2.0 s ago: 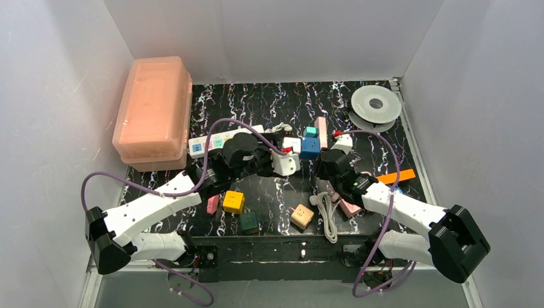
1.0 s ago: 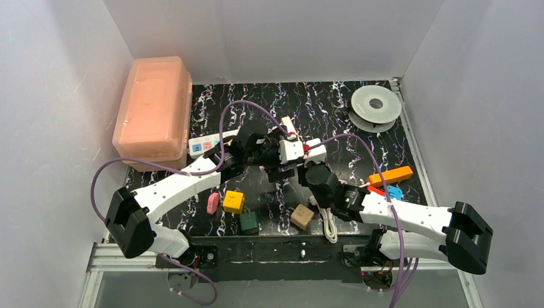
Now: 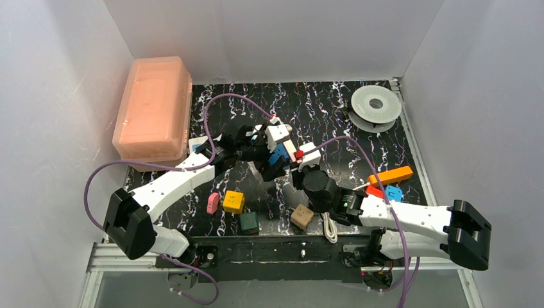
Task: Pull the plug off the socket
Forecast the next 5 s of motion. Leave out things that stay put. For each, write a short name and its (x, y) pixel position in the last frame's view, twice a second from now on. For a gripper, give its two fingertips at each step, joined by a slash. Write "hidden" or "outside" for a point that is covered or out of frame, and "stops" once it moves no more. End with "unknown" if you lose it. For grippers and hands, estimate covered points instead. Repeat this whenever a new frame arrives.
white cube adapter: (258, 164) (254, 165) (249, 165) (246, 163) (242, 161) (247, 160) (255, 159) (255, 163) (249, 171) stops
dark blue cube adapter: (277, 156) (273, 156) (269, 157) (265, 156) (260, 154) (268, 153) (279, 153) (284, 153) hidden hidden hidden
pink power strip: (286, 143) (283, 143) (279, 143) (275, 140) (271, 136) (277, 134) (287, 131) (289, 139) (287, 158) (288, 165) (291, 163)
robot's left gripper: (276, 152)/(286, 174) (277, 154)/(283, 168) (270, 149)/(277, 163) (270, 146)/(276, 161) (262, 144)/(269, 158) (270, 147)/(276, 162) (281, 143)/(286, 160) (274, 162)/(275, 179) (274, 168)/(273, 185) (278, 163)/(277, 180) (277, 160)/(276, 177)
robot's right gripper: (291, 165)/(298, 162) (288, 166)/(295, 163) (286, 160)/(303, 155) (275, 168)/(292, 161) (276, 160)/(287, 155) (278, 162)/(295, 155) (289, 158)/(304, 151) (293, 141)/(307, 136) (278, 124)/(296, 122) (270, 138)/(285, 136) (279, 133)/(286, 133)

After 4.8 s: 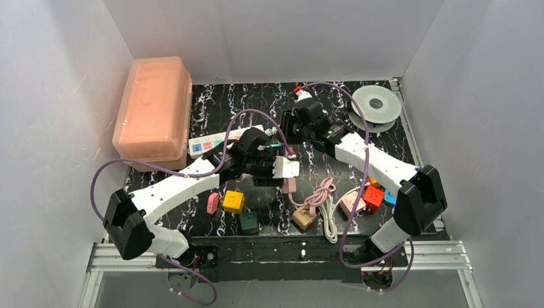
white cube adapter: (247, 174) hidden hidden (246, 181) (256, 189) (258, 197) stops
dark blue cube adapter: hidden hidden hidden (271, 177) (274, 190) (276, 198) stops
small teal plug: (275, 147) (280, 144) (300, 147) (296, 159) (295, 161) (295, 161) hidden hidden hidden hidden (295, 161)
pink power strip: (289, 164) (294, 160) (312, 161) (308, 168) stops
robot's left gripper: (277, 162)/(276, 180) (276, 157)/(275, 174) (276, 148)/(279, 167) (273, 166)/(275, 183) (281, 185)/(280, 200) (283, 188)/(279, 211) (285, 160)/(286, 186) (231, 135)/(245, 161) (218, 155)/(235, 175) (213, 154)/(231, 174) (207, 154)/(225, 176)
robot's right gripper: (276, 136)/(282, 136) (285, 130)/(292, 130) (310, 136)/(317, 136) (313, 145)/(329, 147) (323, 130)/(341, 134) (321, 137)/(342, 141) (312, 141)/(332, 140) (280, 180)/(293, 164) (275, 204)/(284, 186) (268, 206)/(274, 187) (272, 207)/(277, 191)

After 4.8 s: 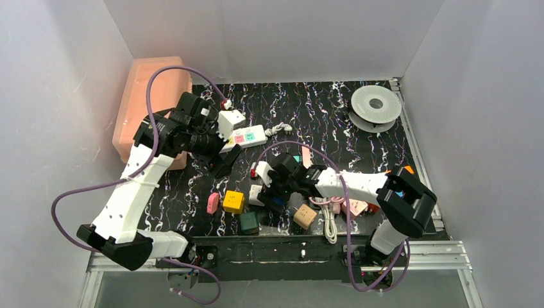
white cube adapter: (258, 196) (257, 193) (264, 180) (269, 169) (266, 171) (267, 171) (262, 168) (263, 170) (259, 165) (254, 158) hidden
dark blue cube adapter: (275, 197) (274, 197) (280, 186) (283, 177) (280, 179) (279, 178) (273, 174) (273, 176) (288, 188) (306, 203) (312, 198)
robot's left gripper: (213, 153)/(231, 173) (206, 154)/(224, 176) (202, 150)/(219, 178) (212, 149)/(222, 183) (234, 156)/(231, 187) (252, 159)/(242, 184) (266, 159)/(256, 186) (267, 156)/(262, 174) (269, 159)/(264, 173) (282, 166)/(275, 179) (253, 148)/(248, 162)
robot's right gripper: (268, 207)/(274, 188) (271, 205)/(277, 190) (274, 197)/(282, 183) (280, 188)/(290, 174) (277, 187)/(288, 174) (279, 192)/(290, 182) (272, 186)/(282, 177) (268, 187)/(277, 178) (271, 190)/(280, 180) (285, 199)/(293, 188) (310, 224)/(318, 213)

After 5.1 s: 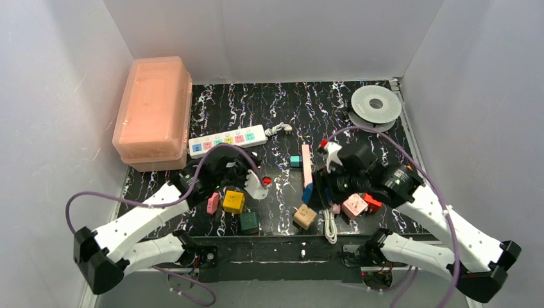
dark blue cube adapter: (311, 194) (338, 169) (352, 153) (357, 153) (359, 154) stops
pink power strip: (307, 169) (307, 169) (307, 169) (307, 169) (307, 169) (307, 169) (307, 169) (307, 169) (307, 169) (302, 163) (298, 157)
robot's left gripper: (250, 151)/(246, 166) (247, 167)/(248, 182) (235, 169)/(240, 182) (235, 174)/(241, 186) (239, 154)/(252, 175) (231, 156)/(244, 177) (218, 155)/(234, 176) (204, 154)/(221, 178) (196, 139)/(217, 165) (210, 151)/(226, 177) (230, 151)/(240, 178)
robot's right gripper: (309, 203)/(321, 196) (332, 160)/(347, 164) (345, 151)/(360, 157) (352, 152)/(366, 158) (353, 152)/(367, 158) (352, 157)/(371, 164) (343, 126)/(364, 133) (295, 164)/(315, 160) (299, 178)/(317, 174) (299, 178)/(306, 177) (296, 161)/(303, 159)

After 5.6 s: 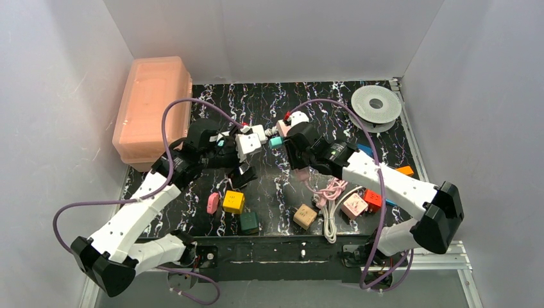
small teal plug: (275, 141) (270, 147) (271, 149) (270, 152) hidden hidden hidden hidden hidden hidden (268, 180)
pink power strip: (292, 150) (286, 155) (284, 157) (283, 159) (281, 157) (279, 156) (284, 155) (307, 154) (318, 156) stops
robot's left gripper: (250, 149)/(258, 176) (257, 142)/(268, 169) (262, 141)/(271, 164) (263, 140)/(270, 157) (266, 146)/(268, 152) (265, 145)/(267, 152) (262, 144)/(265, 151) (262, 147)/(265, 154) (271, 162)/(273, 169) (270, 176)/(272, 181) (273, 165)/(282, 186)
robot's right gripper: (290, 159)/(297, 156) (281, 166)/(288, 162) (279, 168)/(286, 164) (276, 171)/(283, 167) (274, 168)/(282, 165) (274, 165)/(282, 162) (290, 161)/(297, 159) (311, 157)/(318, 156) (313, 162)/(319, 162) (313, 162)/(320, 163) (307, 157)/(325, 160)

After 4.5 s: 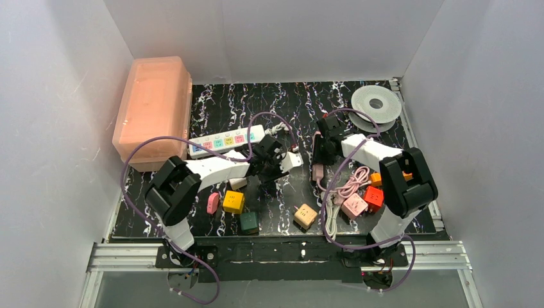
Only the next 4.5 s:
robot's left gripper: (271, 174)/(272, 180) (273, 165)/(281, 185) (274, 144)/(288, 161) (207, 138)/(228, 143) (187, 148)/(211, 150) (188, 156)/(211, 159) (190, 156)/(213, 158) (193, 159)/(215, 162) (193, 152)/(215, 155) (194, 152)/(215, 155)
robot's right gripper: (314, 162)/(320, 163) (308, 157)/(325, 160) (309, 140)/(328, 144) (338, 130)/(358, 137) (365, 151)/(386, 161) (366, 156)/(388, 164) (369, 148)/(391, 156) (362, 153)/(384, 157) (365, 146)/(387, 151) (365, 146)/(387, 150)

